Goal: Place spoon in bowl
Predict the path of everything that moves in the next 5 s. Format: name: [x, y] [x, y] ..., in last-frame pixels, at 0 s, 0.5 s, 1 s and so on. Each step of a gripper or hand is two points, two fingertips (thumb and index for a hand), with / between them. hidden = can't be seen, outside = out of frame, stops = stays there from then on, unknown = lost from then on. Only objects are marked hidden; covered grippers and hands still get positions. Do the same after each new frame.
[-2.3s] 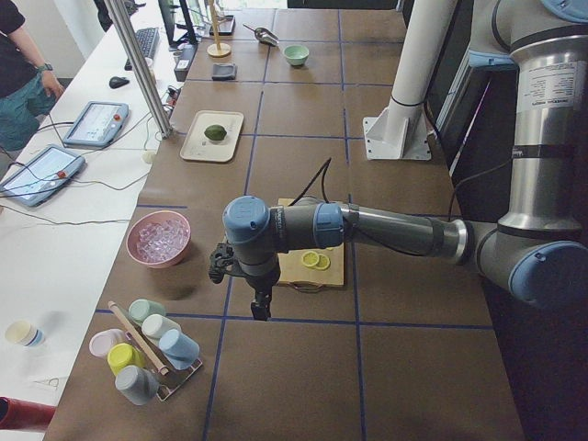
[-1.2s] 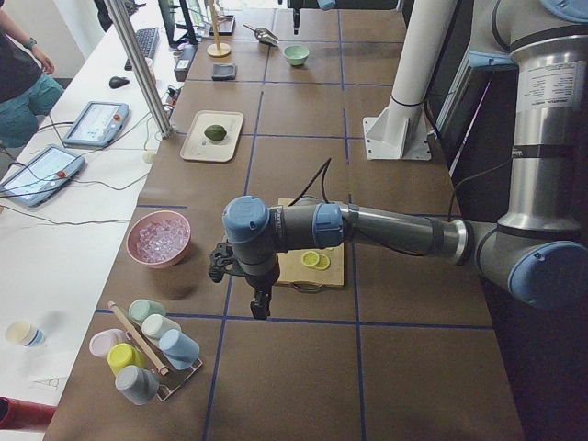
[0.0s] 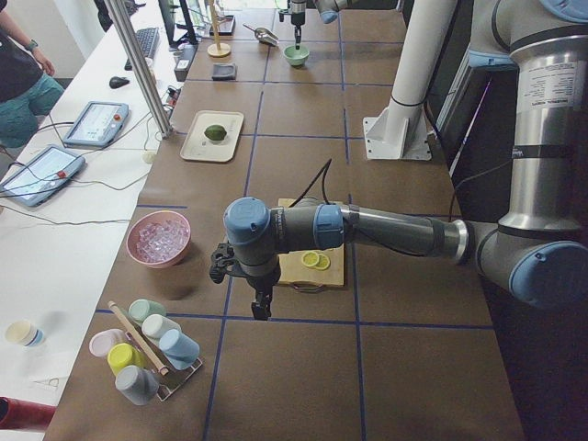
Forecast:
green bowl: [296, 55] [289, 58] [286, 77] [289, 104] [296, 125] [299, 131] stops
hand on the right: [44, 71]/[51, 76] [26, 51]/[32, 55] [22, 42]/[27, 45] [26, 41]/[30, 46] outside outside outside outside outside outside outside
robot's left gripper: [268, 315]/[275, 282] [268, 314]/[275, 281] [268, 314]/[275, 280] [267, 313]/[274, 279] [267, 312]/[275, 279] [268, 314]/[275, 281] [268, 315]/[275, 282] [260, 308]/[269, 276] [248, 297]/[260, 266] [250, 300]/[262, 269] [243, 289]/[256, 259]
robot's right gripper: [299, 50]/[299, 48] [293, 49]/[293, 49] [284, 66]/[284, 65] [293, 98]/[293, 98] [302, 118]/[302, 117] [303, 123]/[303, 122] [299, 122]/[303, 116] [286, 105]/[292, 96] [269, 61]/[271, 52] [281, 24]/[278, 14] [304, 2]/outside

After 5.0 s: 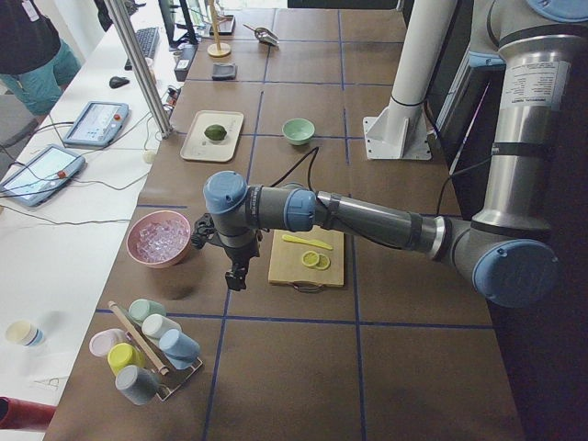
white spoon: hidden [306, 216] [306, 216] [306, 216] [306, 216] [306, 216] [306, 216] [306, 208] [305, 187] [304, 166] [304, 149]
robot's left gripper: [243, 286]/[256, 257] [247, 253]/[255, 228] [267, 232]/[270, 208] [288, 225]/[289, 203] [301, 224]/[301, 205] [303, 225]/[304, 210] [305, 224]/[306, 213] [306, 220]/[306, 216] [306, 216]/[306, 213] [304, 183]/[305, 180] [303, 143]/[305, 140]

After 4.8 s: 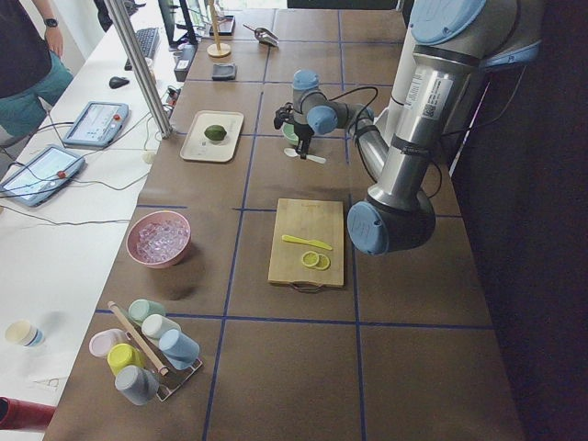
white spoon: [304, 155] [304, 142] [303, 129] [304, 130] stops
hand on the left: outside outside [36, 1]/[40, 6] [47, 13]/[51, 19] [59, 26]/[62, 32] [64, 35]/[69, 42] [58, 38]/[68, 47] [54, 43]/[67, 53] [65, 60]/[71, 66] [74, 56]/[79, 63] [66, 67]/[72, 75]
robot's left gripper: [304, 160]/[305, 157] [299, 132]/[300, 130] [303, 132]/[304, 130] [303, 134]/[306, 129] [290, 139]/[297, 125] [271, 163]/[281, 148] [266, 205]/[278, 186] [274, 272]/[284, 244] [277, 334]/[285, 299] stops

